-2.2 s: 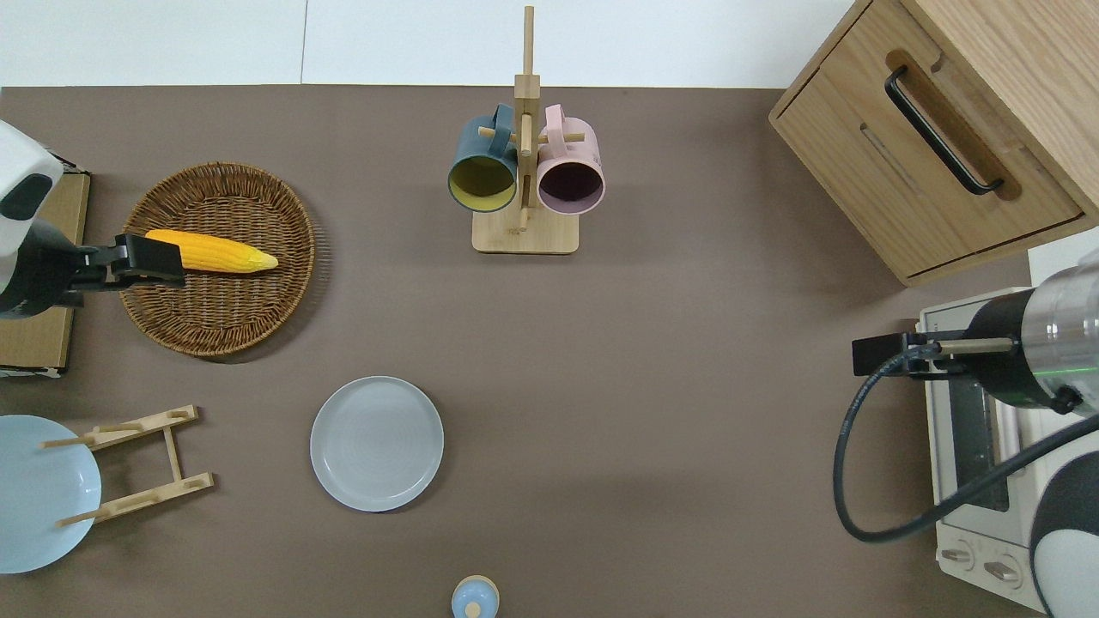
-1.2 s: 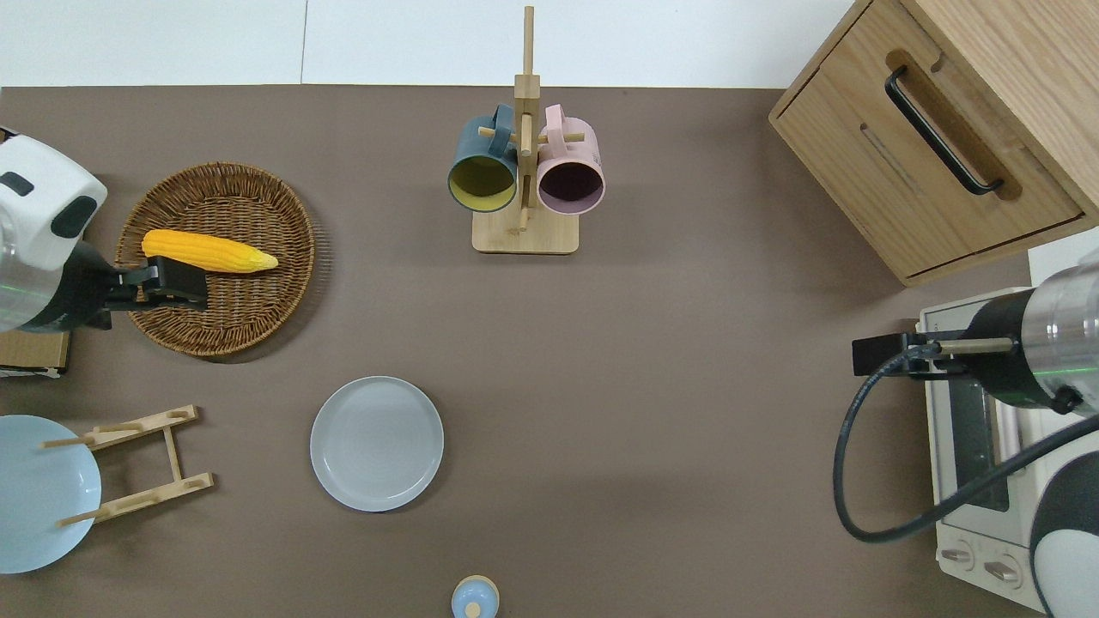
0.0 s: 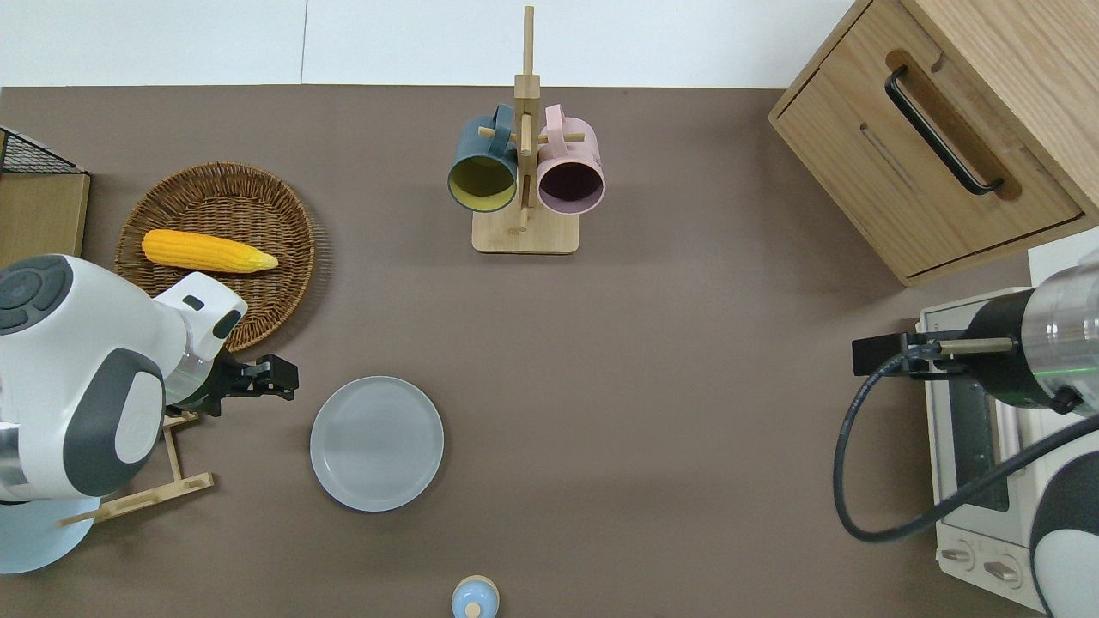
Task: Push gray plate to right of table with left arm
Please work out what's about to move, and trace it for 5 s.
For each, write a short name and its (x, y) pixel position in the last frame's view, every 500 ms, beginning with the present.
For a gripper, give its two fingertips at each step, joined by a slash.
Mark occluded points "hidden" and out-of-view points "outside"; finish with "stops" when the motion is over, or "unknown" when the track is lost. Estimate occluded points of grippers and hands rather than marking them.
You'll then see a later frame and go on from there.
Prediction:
gray plate: (376, 443) (376, 443) (376, 443) (376, 443) (379, 442) (388, 441) (388, 443) (388, 443) (420, 449) (453, 455) (487, 460)
robot's left gripper: (289, 394)/(222, 410) (316, 433)/(255, 450) (351, 453)/(296, 468) (347, 459)/(313, 468) (342, 461)/(317, 467) (332, 463)/(325, 465) (328, 462)/(326, 463) (328, 462)/(326, 463) (340, 465)/(338, 465) (381, 476)/(379, 476) (429, 486)/(427, 487)

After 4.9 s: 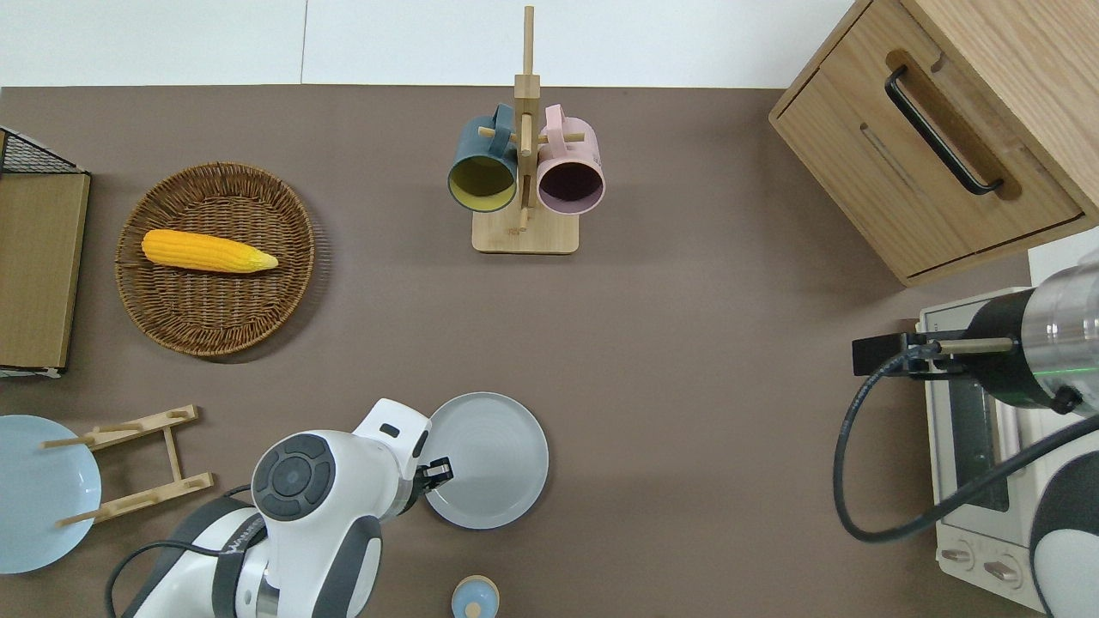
gray plate: (483, 460) (514, 461) (546, 463) (571, 461) (593, 450) (619, 442) (649, 434) (657, 431) stops
robot's left gripper: (423, 485)/(421, 486) (459, 489)/(458, 489) (490, 492)/(488, 492) (515, 490)/(514, 490) (540, 477)/(539, 477) (559, 471)/(558, 471) (591, 462)/(589, 462) (608, 455)/(600, 458) (611, 429)/(572, 450) (575, 439)/(524, 465) (480, 408)/(412, 428)

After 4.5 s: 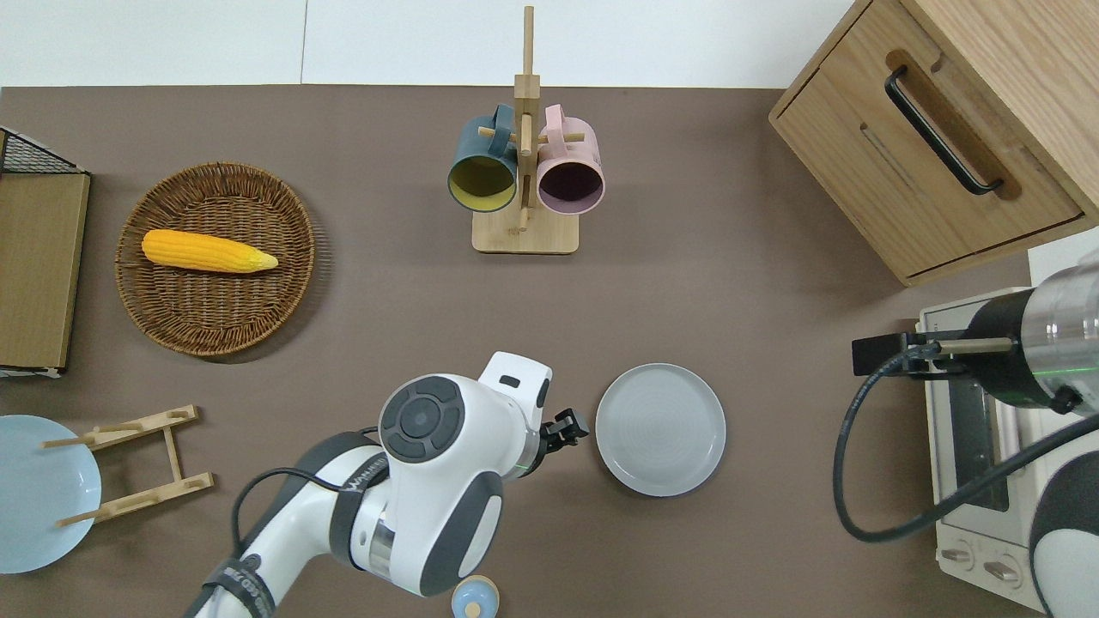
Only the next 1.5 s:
robot's left gripper: (570, 439)/(519, 465) (472, 405)/(404, 425) (330, 359)/(261, 368) (269, 348)/(191, 356)

